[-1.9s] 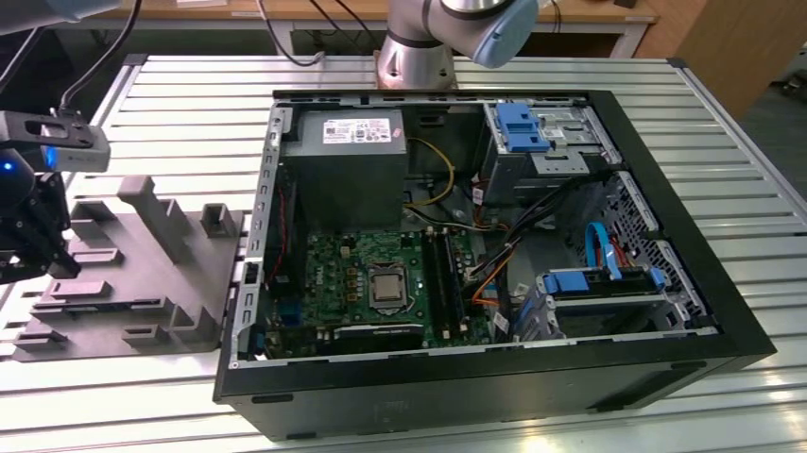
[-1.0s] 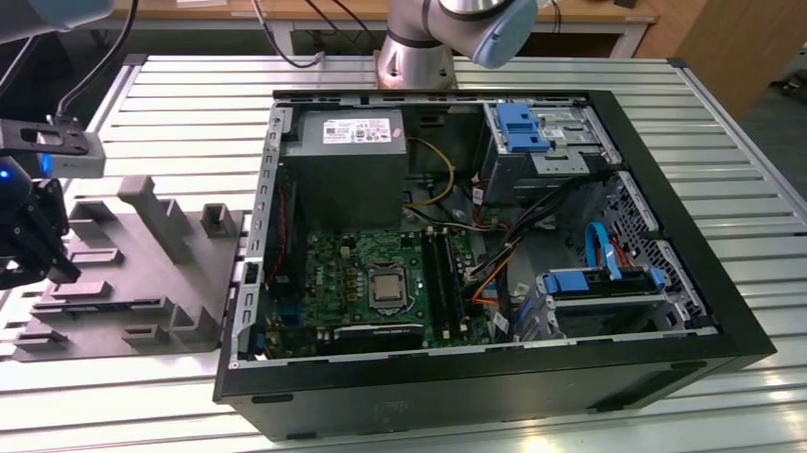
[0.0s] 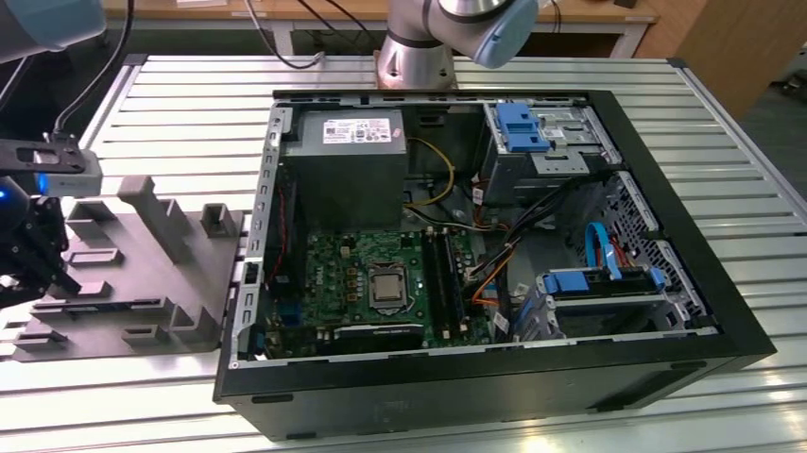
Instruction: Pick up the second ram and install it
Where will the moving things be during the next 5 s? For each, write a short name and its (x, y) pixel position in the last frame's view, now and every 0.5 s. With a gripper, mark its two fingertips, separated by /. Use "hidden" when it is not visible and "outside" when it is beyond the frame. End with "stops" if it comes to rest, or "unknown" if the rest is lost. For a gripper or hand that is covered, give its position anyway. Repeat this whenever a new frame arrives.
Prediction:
gripper: (79, 302)/(79, 302) (82, 302)/(82, 302) (83, 302)/(83, 303) (84, 305)/(84, 305) (82, 307)/(82, 307) (83, 308)/(83, 308) (83, 308)/(83, 309) (86, 302)/(80, 316) (88, 298)/(80, 320) stops

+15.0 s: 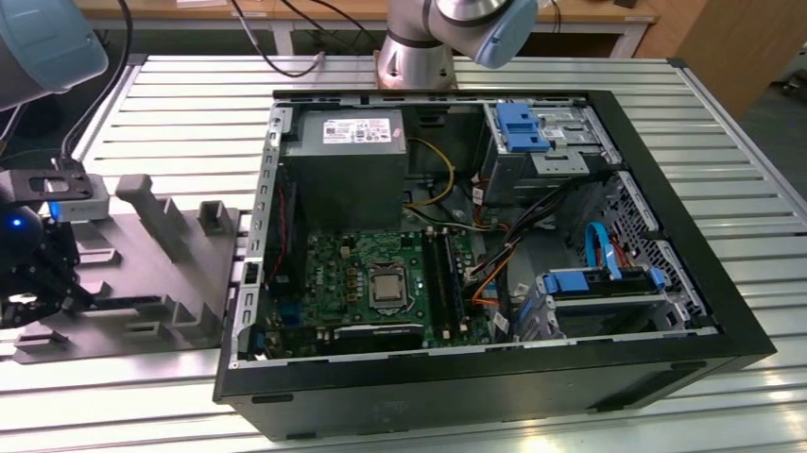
RAM stick: (97, 305) (91, 299) (83, 292) (74, 284) (61, 273) (48, 262) (36, 251) (20, 238) (8, 225) (3, 210) (0, 195)
gripper: (92, 311)/(91, 312) (86, 307)/(85, 308) (78, 301)/(78, 302) (67, 293)/(67, 294) (54, 283)/(53, 285) (39, 272)/(39, 274) (25, 262)/(24, 264) (9, 250)/(8, 252) outside outside outside

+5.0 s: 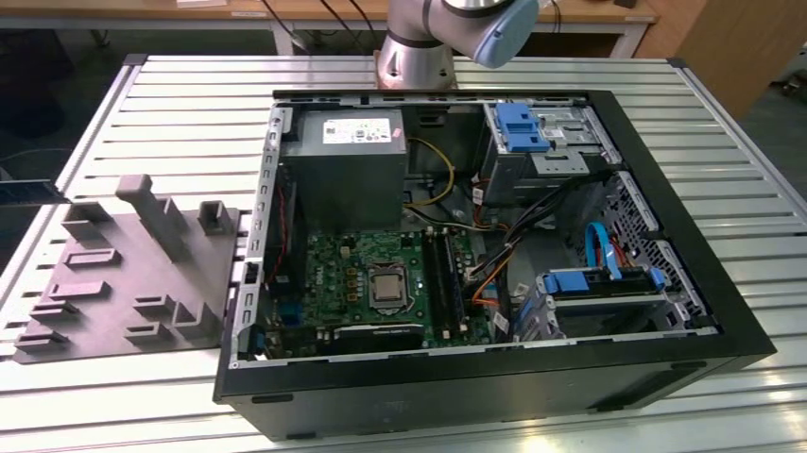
RAM stick: (0, 195) (0, 182) (0, 175) (0, 175) (0, 174) (3, 174) (18, 173) (34, 172) (49, 172) (64, 171) (85, 171)
gripper: outside outside outside outside outside outside outside (1, 187)/outside (25, 186)/(24, 188) (49, 185)/(48, 187) (72, 184)/(71, 186)

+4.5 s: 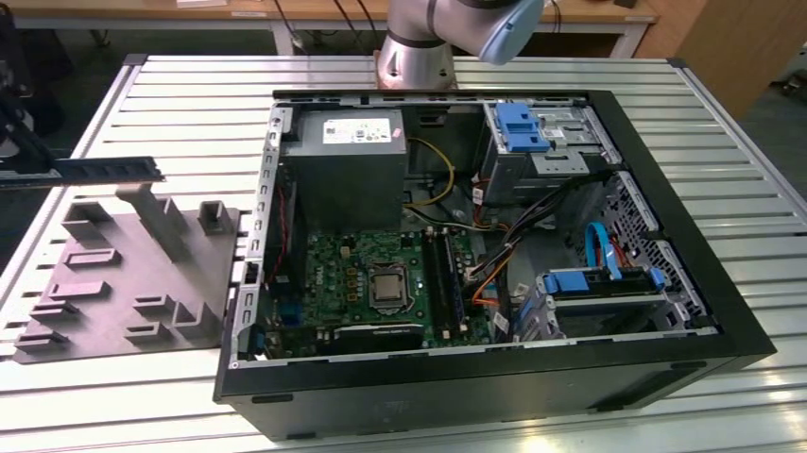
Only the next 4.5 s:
RAM stick: (64, 171) (85, 171) (105, 170) (126, 170) (149, 169) (172, 169) (195, 169) (223, 167) (250, 167) (276, 166)
gripper: (49, 185)/(48, 187) (72, 184)/(71, 186) (93, 183)/(92, 185) (114, 183)/(114, 184) (138, 182)/(137, 183) (161, 181)/(160, 182) (184, 180)/(183, 182) (211, 179)/(210, 181) (238, 178)/(238, 180) (263, 177)/(263, 179)

